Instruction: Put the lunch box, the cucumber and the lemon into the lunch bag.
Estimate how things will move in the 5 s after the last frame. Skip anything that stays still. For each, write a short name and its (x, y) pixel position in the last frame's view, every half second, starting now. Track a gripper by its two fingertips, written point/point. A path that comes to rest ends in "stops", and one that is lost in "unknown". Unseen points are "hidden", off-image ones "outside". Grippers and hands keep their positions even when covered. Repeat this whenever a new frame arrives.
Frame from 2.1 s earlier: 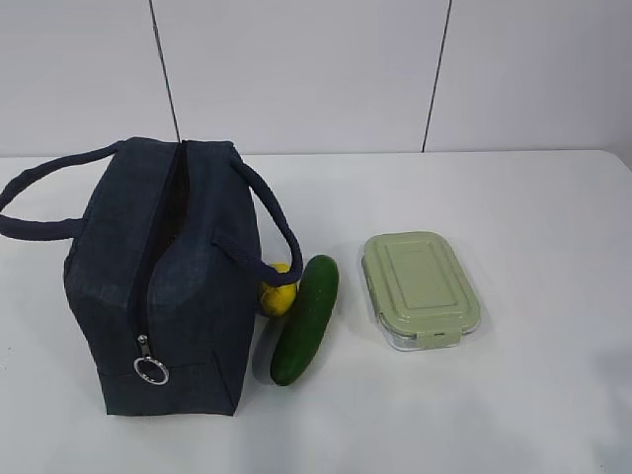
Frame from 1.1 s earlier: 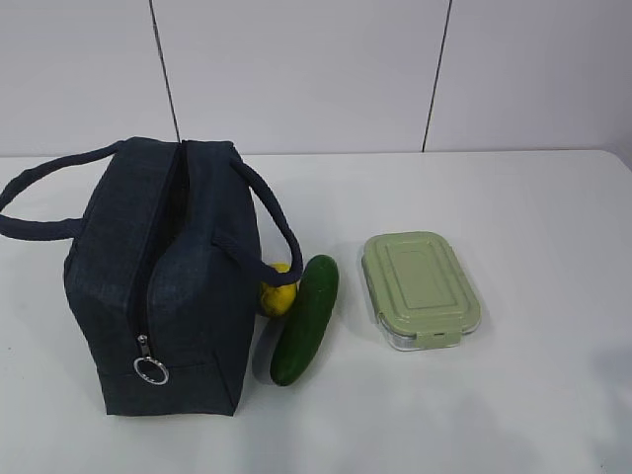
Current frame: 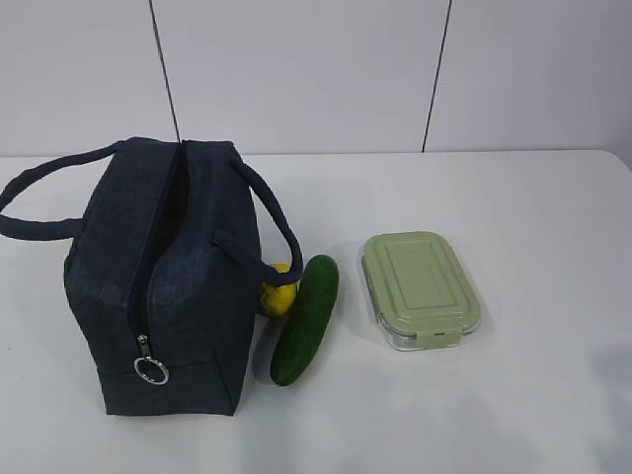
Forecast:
robot's right gripper: outside outside outside outside outside outside (623, 209)/outside (577, 197)/(598, 215) (542, 211)/(559, 228) (511, 244)/(525, 262) (496, 241)/(510, 259)

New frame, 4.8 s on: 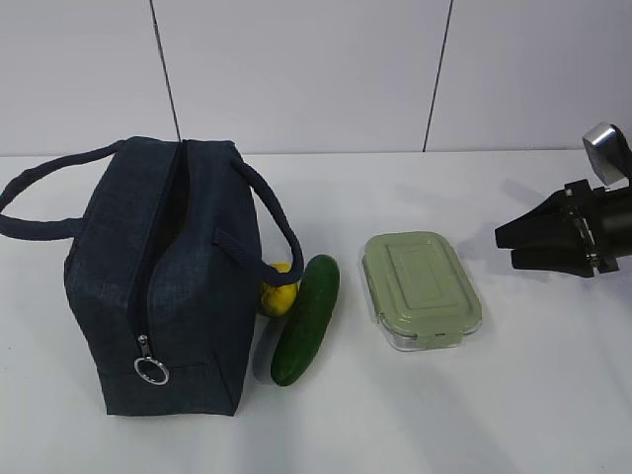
robot's right gripper: (496, 241)/(510, 259) (497, 241)/(510, 259) (497, 246)/(510, 261) (486, 263)/(498, 280) (473, 252)/(490, 276) (457, 264)/(475, 287) (445, 270)/(463, 293) (444, 271)/(462, 294) (449, 260)/(469, 282) (452, 266)/(473, 290) (442, 264)/(464, 287)

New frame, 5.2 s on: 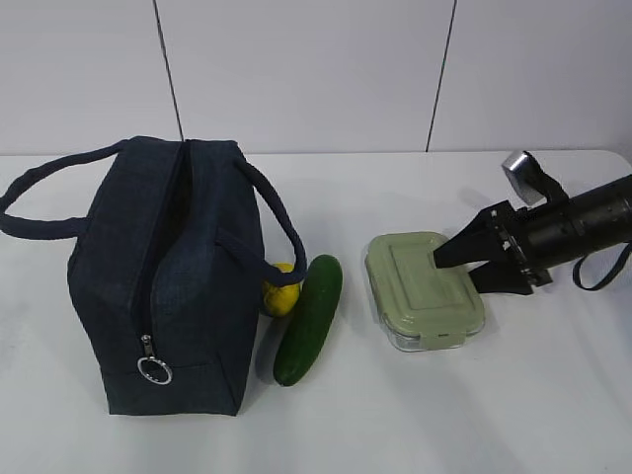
robot's right gripper: (437, 263)/(458, 286) (436, 262)/(456, 284) (433, 265)/(453, 289) (429, 269)/(450, 291) (430, 270)/(450, 292) (430, 271)/(451, 293) stops

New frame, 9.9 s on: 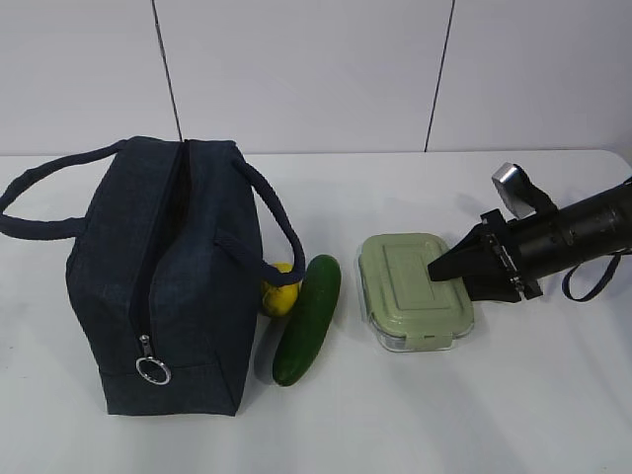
green-lidded glass lunch box: (416, 291) (416, 291) (416, 291) (416, 290) (415, 287) (414, 282) (417, 273) (419, 260) (420, 243) (402, 249) (405, 233)
robot's right gripper: (431, 277)/(445, 294) (431, 277)/(445, 294) (431, 277)/(445, 294) (430, 275)/(444, 292) (429, 273)/(443, 291) (429, 270)/(444, 289) (431, 259)/(447, 277) (434, 245)/(449, 265) (435, 229)/(452, 250) (417, 234)/(434, 256) (420, 217)/(437, 239)

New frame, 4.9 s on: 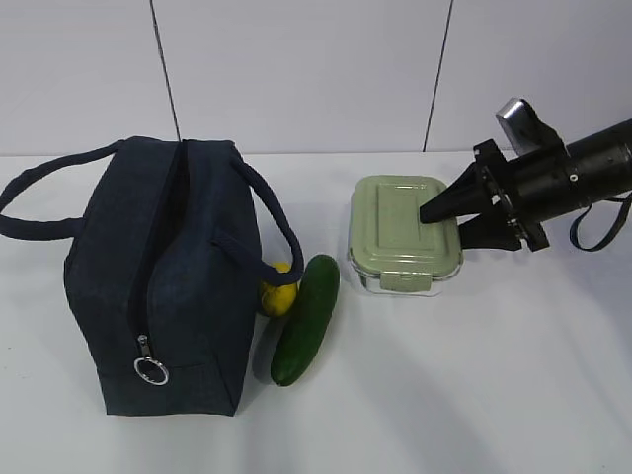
green-lidded glass lunch box: (405, 235) (407, 220) (409, 207) (410, 208) (410, 209) (410, 209) (410, 209) (410, 209) (410, 209) (408, 206) (401, 192)
navy lunch bag: (164, 276) (164, 276) (164, 276) (164, 276) (164, 276) (164, 276) (165, 276) (179, 279) (190, 280) (186, 279) (183, 276)
robot's left gripper: outside (3, 155)/(41, 137) (25, 174)/(61, 153) (50, 204)/(90, 185) (27, 213)/(71, 195) (22, 223)/(66, 208) (47, 229)/(89, 210) (97, 236)/(138, 218) (129, 231)/(144, 225) (134, 228)/(135, 228) (134, 226)/(134, 226)
robot's right gripper: (420, 219)/(437, 240) (423, 203)/(440, 225) (425, 190)/(442, 213) (425, 191)/(443, 214) (425, 192)/(443, 215) (425, 192)/(443, 215) (425, 192)/(443, 215) (425, 192)/(443, 215) (425, 192)/(443, 215) (425, 190)/(442, 213) (420, 175)/(436, 201)

